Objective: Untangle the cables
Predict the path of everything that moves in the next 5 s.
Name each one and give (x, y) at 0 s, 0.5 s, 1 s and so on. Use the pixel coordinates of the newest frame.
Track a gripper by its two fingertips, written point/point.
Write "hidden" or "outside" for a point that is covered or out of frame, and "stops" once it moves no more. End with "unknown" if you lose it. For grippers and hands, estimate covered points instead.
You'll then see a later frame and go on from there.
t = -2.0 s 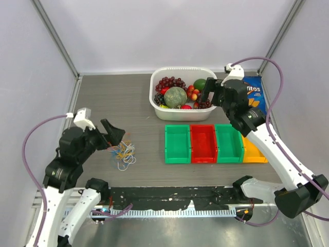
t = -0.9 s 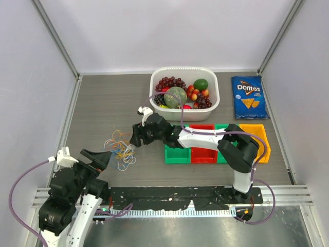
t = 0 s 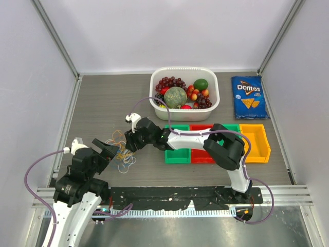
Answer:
white cable: (123, 155) (123, 155) (123, 155) (127, 156) (128, 152) (131, 122) (164, 121) (173, 132) (179, 142) (175, 147) (175, 148)
yellow cable: (121, 148) (121, 148) (121, 148) (124, 149) (128, 149) stops
robot's left gripper: (107, 160)/(117, 147) (107, 159)/(116, 147) (109, 157)/(117, 147) (120, 148)/(123, 144) (126, 151)/(127, 149) (120, 151)/(121, 149) (121, 150)/(123, 145) (114, 140)/(118, 131) (112, 141)/(119, 131) (113, 142)/(120, 133) (116, 144)/(124, 134)
robot's right gripper: (126, 148)/(133, 142) (123, 145)/(128, 141) (125, 144)/(125, 144) (130, 147)/(130, 147) (130, 142)/(130, 142) (140, 96)/(140, 96) (164, 101)/(164, 101) (179, 120)/(179, 120) (182, 123)/(182, 123) (177, 133)/(177, 133) (179, 136)/(179, 136)

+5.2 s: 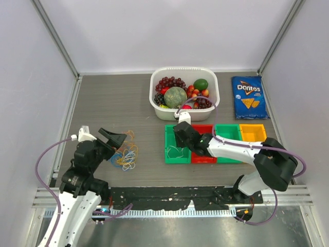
robot's left gripper: (116, 145)/(125, 135) (110, 151)/(120, 139) (108, 154)/(116, 142) (110, 156)/(118, 144) (112, 156)/(121, 145) (113, 157)/(121, 146) (116, 155)/(122, 146) (115, 155)/(121, 147) (115, 156)/(120, 148) (115, 157)/(121, 148) (118, 156)/(122, 149)
robot's right gripper: (177, 139)/(181, 138) (165, 134)/(176, 129) (128, 145)/(135, 140) (129, 146)/(134, 139) (131, 148)/(134, 143) (131, 145)/(132, 143) (130, 139)/(130, 139) (129, 143)/(133, 137) (127, 149)/(129, 141) (128, 143)/(128, 143) (122, 139)/(122, 138)

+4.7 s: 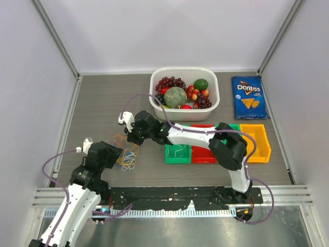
orange cable: (122, 142) (124, 141) (116, 108) (170, 97) (221, 89) (256, 86) (234, 96) (213, 100) (207, 128) (205, 138) (204, 143)
blue cable: (119, 156) (122, 156) (124, 149) stops
robot's left gripper: (117, 156)/(121, 149) (119, 156)/(123, 150) (119, 156)/(123, 149) (117, 156)/(121, 149) (116, 156)/(120, 149) (116, 156)/(120, 148) (117, 157)/(124, 144) (119, 148)/(125, 137) (117, 144)/(124, 135) stops
robot's right gripper: (128, 140)/(128, 140) (120, 134)/(120, 134) (118, 91)/(118, 91) (170, 73)/(170, 72) (244, 56)/(244, 56) (276, 53)/(276, 53) (252, 68)/(252, 68) (218, 70)/(219, 70) (218, 92)/(218, 92) (222, 113)/(222, 113) (200, 136)/(200, 136)

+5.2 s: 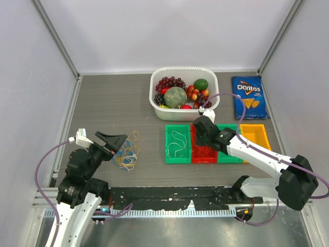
blue cable: (126, 148) (126, 148) (126, 148) (126, 148) (126, 148) (125, 150) (124, 150) (124, 150) (125, 147) (128, 140) (159, 85)
robot's left gripper: (118, 144)/(125, 135) (110, 150)/(120, 138) (111, 156)/(118, 145) (119, 157)/(122, 149) (119, 156)/(122, 148) (119, 158)/(122, 153) (120, 157)/(121, 153) (119, 157)/(121, 153) (120, 157)/(122, 153) (120, 156)/(123, 151) (121, 156)/(123, 150)
robot's right gripper: (198, 139)/(198, 139) (189, 136)/(202, 133) (141, 149)/(148, 141) (124, 141)/(129, 135) (125, 145)/(128, 140) (123, 147)/(127, 141) (122, 150)/(125, 145) (121, 151)/(123, 148) (121, 140)/(121, 140) (123, 121)/(123, 121) (153, 66)/(153, 66)

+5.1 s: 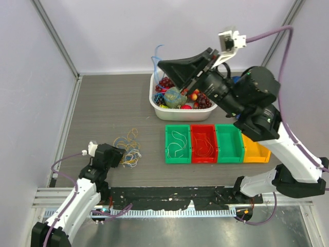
blue cable: (162, 78) (201, 103) (228, 137) (228, 146) stops
white cable: (132, 157) (132, 157) (132, 157) (132, 157) (132, 157) (132, 157) (132, 157) (132, 157) (132, 157) (133, 156) (139, 140)
robot's left gripper: (121, 156)/(123, 150) (121, 156)/(125, 147) (118, 143)/(125, 131) (121, 141)/(129, 131) (119, 143)/(128, 133) (115, 145)/(124, 134) (116, 156)/(123, 146) (121, 158)/(128, 149) (121, 158)/(128, 149) (121, 157)/(128, 147) (121, 155)/(128, 146)
robot's right gripper: (159, 62)/(159, 62) (217, 77)/(217, 77) (245, 105)/(245, 105) (229, 128)/(229, 128) (224, 132)/(230, 134) (174, 134)/(182, 131) (139, 157)/(144, 152) (133, 151)/(137, 146) (135, 152)/(136, 150) (135, 148)/(135, 148) (145, 124)/(145, 124)

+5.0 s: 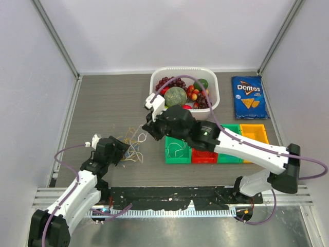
white cable: (137, 143) (160, 123) (199, 110) (260, 97) (287, 99) (221, 119) (225, 104) (206, 93) (191, 103) (191, 100) (181, 115)
robot's right gripper: (143, 127)/(144, 127) (174, 98)/(174, 98) (216, 79)/(217, 79) (288, 66)/(288, 66) (301, 70)/(301, 70) (225, 83)/(225, 83) (253, 57)/(253, 57) (211, 60)/(211, 60) (199, 69)/(200, 69) (207, 61)/(207, 61) (188, 84)/(189, 84)

